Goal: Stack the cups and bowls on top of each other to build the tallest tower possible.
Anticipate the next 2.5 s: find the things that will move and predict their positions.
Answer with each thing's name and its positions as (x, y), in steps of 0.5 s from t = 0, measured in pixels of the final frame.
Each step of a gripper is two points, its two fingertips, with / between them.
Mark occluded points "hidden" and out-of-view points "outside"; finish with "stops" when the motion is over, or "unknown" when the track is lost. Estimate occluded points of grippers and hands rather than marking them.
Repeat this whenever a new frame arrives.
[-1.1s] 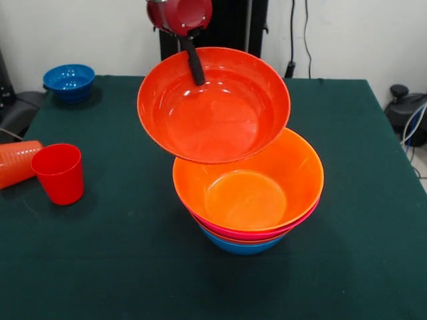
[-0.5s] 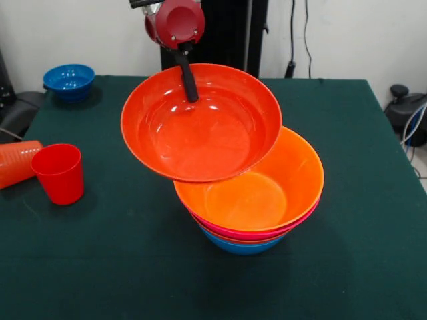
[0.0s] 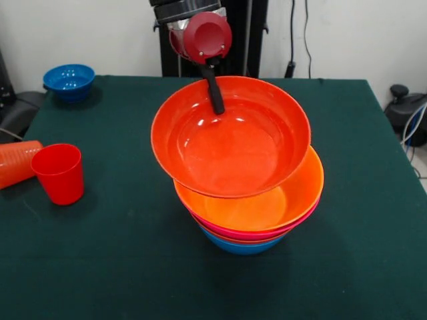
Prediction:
red-orange shallow bowl: (231, 137) (264, 150) (276, 166) (274, 170) (237, 165) (213, 159)
gripper: (221, 113)/(221, 113) (249, 126)/(249, 126) (262, 139)/(262, 139) (259, 142)/(259, 142) (225, 135)/(225, 135) (206, 131)/(206, 131)

